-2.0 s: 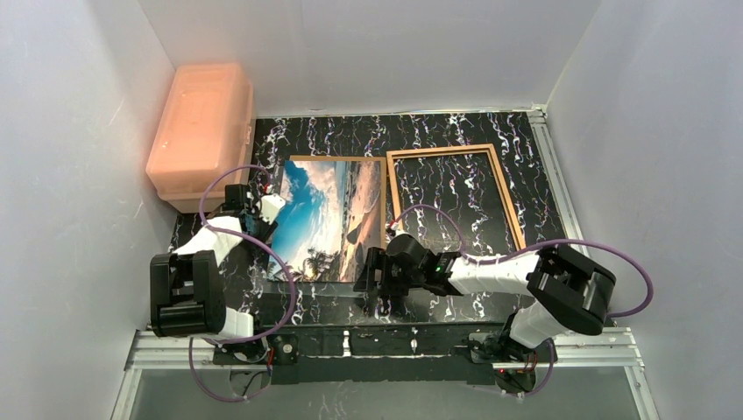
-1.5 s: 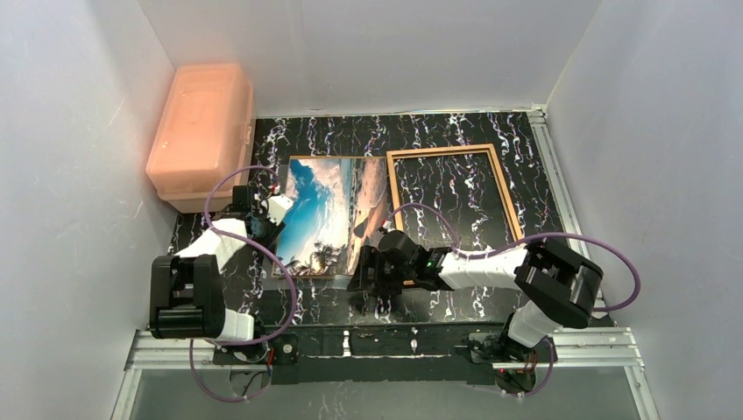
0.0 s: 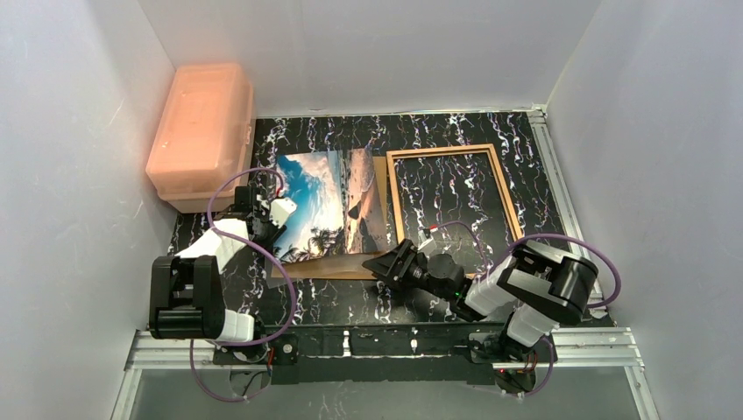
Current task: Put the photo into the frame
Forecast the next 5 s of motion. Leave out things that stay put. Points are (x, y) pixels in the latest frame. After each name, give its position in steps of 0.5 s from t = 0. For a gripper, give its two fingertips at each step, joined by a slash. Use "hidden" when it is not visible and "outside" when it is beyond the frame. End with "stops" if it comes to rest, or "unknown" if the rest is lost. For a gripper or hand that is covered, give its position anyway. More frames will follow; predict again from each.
beach photo: (330, 204) (325, 199) (319, 195) (314, 192) (313, 191) (318, 183) (318, 179) (311, 180) stops
clear plastic sheet: (326, 212) (326, 205) (323, 201) (320, 197) (319, 194) (326, 187) (361, 184) (412, 187) (408, 174) (388, 141) (377, 137)
robot's left gripper: (260, 244)/(267, 250) (260, 245)/(267, 251) (260, 245)/(267, 252) (260, 244)/(266, 251) (260, 244)/(265, 251) (260, 246)/(271, 258) (266, 240)/(278, 250) (279, 230)/(291, 240) (309, 208)/(331, 224) (301, 185)/(317, 168) (311, 164)/(316, 141)
robot's right gripper: (364, 262)/(373, 272) (367, 250)/(374, 261) (370, 239)/(375, 249) (358, 235)/(364, 244) (356, 235)/(358, 238) (359, 231)/(359, 231) (392, 216)/(392, 216) (433, 217)/(433, 217) (434, 199)/(434, 199) (411, 156)/(411, 156) (407, 149)/(407, 149)

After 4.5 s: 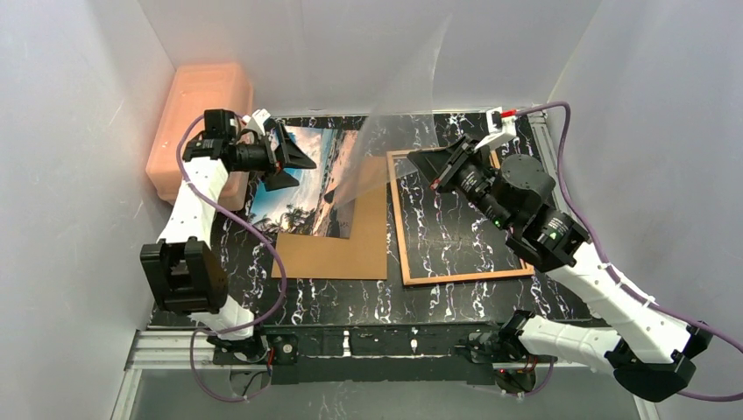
clear plastic sheet: (387, 136) (376, 137) (366, 143) (359, 137) (350, 137) (341, 137) (333, 137) (327, 141) (314, 176) (309, 184) (307, 177)
robot's left gripper: (302, 183)/(317, 166) (311, 161)/(315, 138) (311, 150)/(311, 126) (310, 150)/(309, 126) (317, 154)/(315, 128) (304, 139)/(299, 115) (294, 121)/(293, 120) (292, 128)/(292, 128) (291, 147)/(291, 147) (291, 148)/(291, 148) (288, 141)/(288, 141)
robot's right gripper: (410, 153)/(410, 153) (406, 150)/(406, 150) (398, 154)/(398, 154) (397, 145)/(397, 145) (389, 144)/(389, 144) (395, 171)/(395, 171) (392, 194)/(392, 194) (379, 210)/(397, 208) (396, 187)/(417, 172) (401, 212)/(418, 205) (402, 215)/(410, 215)

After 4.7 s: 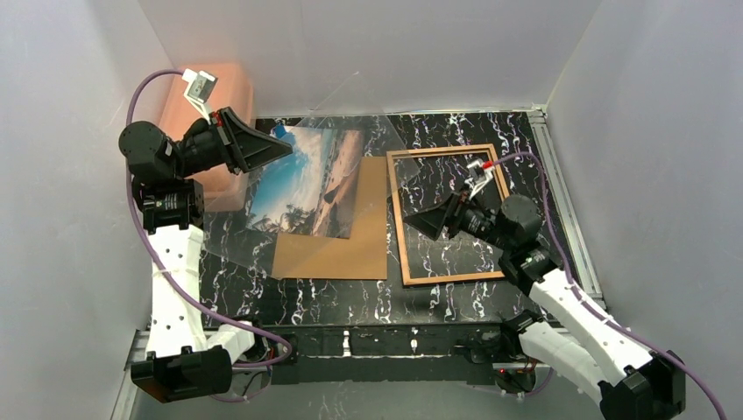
clear plastic sheet: (308, 183) (306, 172) (309, 159) (312, 147) (328, 140) (354, 138) (396, 145) (466, 167) (501, 193) (505, 197) (498, 195)
robot's left gripper: (290, 148)/(290, 148) (286, 134)/(286, 134) (282, 113)/(282, 113) (275, 103)/(275, 103) (268, 104)/(268, 102) (251, 150)/(277, 153) (262, 177)/(287, 172) (344, 203)/(370, 207) (391, 208)/(415, 218) (390, 213)/(406, 222) (392, 208)/(399, 214)
robot's right gripper: (405, 215)/(418, 209) (400, 200)/(402, 199) (377, 183)/(374, 181) (364, 174)/(358, 177) (380, 163)/(380, 163) (383, 143)/(383, 143) (413, 153)/(413, 153) (476, 143)/(476, 143) (514, 165)/(514, 165) (515, 170)/(515, 170) (503, 174)/(503, 174)

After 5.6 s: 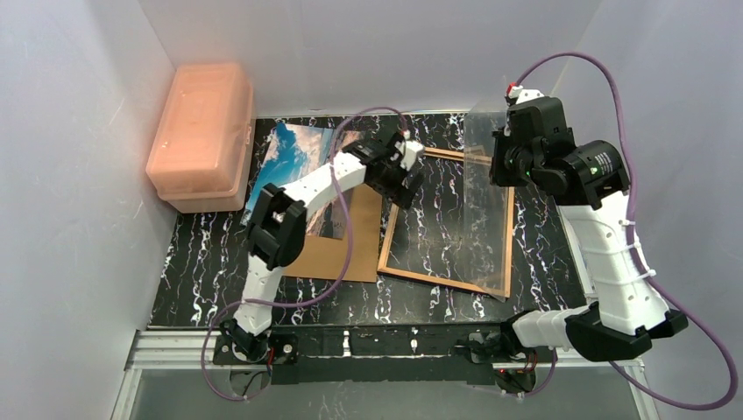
clear plastic sheet: (486, 193) (426, 183) (420, 204) (424, 211) (427, 215) (431, 215) (436, 211) (440, 210) stops
robot's left gripper: (386, 192)/(408, 206) (296, 145)/(327, 149) (273, 184)/(305, 194) (271, 189)/(303, 200) (273, 195)/(304, 205) (276, 198)/(306, 207) (279, 201)/(307, 211) (280, 202)/(307, 212) (281, 206)/(308, 216) stops
robot's right gripper: (491, 172)/(491, 172) (436, 150)/(436, 150) (442, 182)/(442, 182) (458, 194)/(458, 194) (462, 215)/(462, 215) (469, 202)/(469, 202) (474, 195)/(474, 195) stops

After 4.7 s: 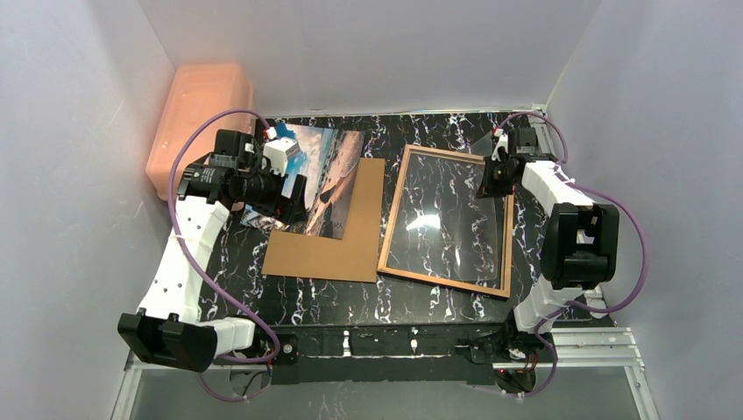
robot's right gripper: (477, 196)/(477, 196) (479, 195)/(479, 195) (480, 196)/(480, 196) (479, 195)/(479, 195) (476, 191)/(476, 191) (474, 192)/(474, 192) (466, 176)/(466, 176) (463, 151)/(463, 151) (459, 157)/(459, 157) (458, 191)/(458, 191) (457, 200)/(460, 203)

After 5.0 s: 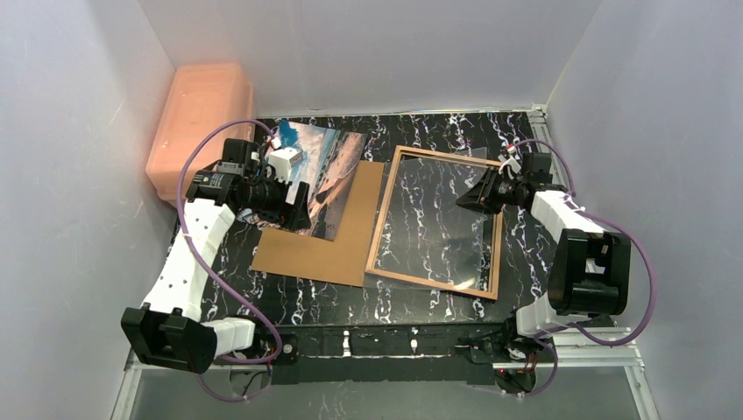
robot's left gripper: (287, 217)/(310, 225) (298, 222)/(320, 230) (345, 224)/(361, 228) (363, 231)/(374, 234) (366, 231)/(372, 232) (366, 231)/(372, 232) (363, 225)/(376, 229) (361, 224)/(372, 227) stops
robot's right gripper: (457, 201)/(460, 204) (457, 215)/(458, 216) (459, 215)/(461, 218) (460, 215)/(463, 219) (462, 216)/(466, 223) (467, 220)/(470, 223) (479, 211)/(479, 212) (478, 208)/(478, 208) (470, 198)/(471, 198) (471, 199)/(471, 199) (476, 205)/(476, 205)

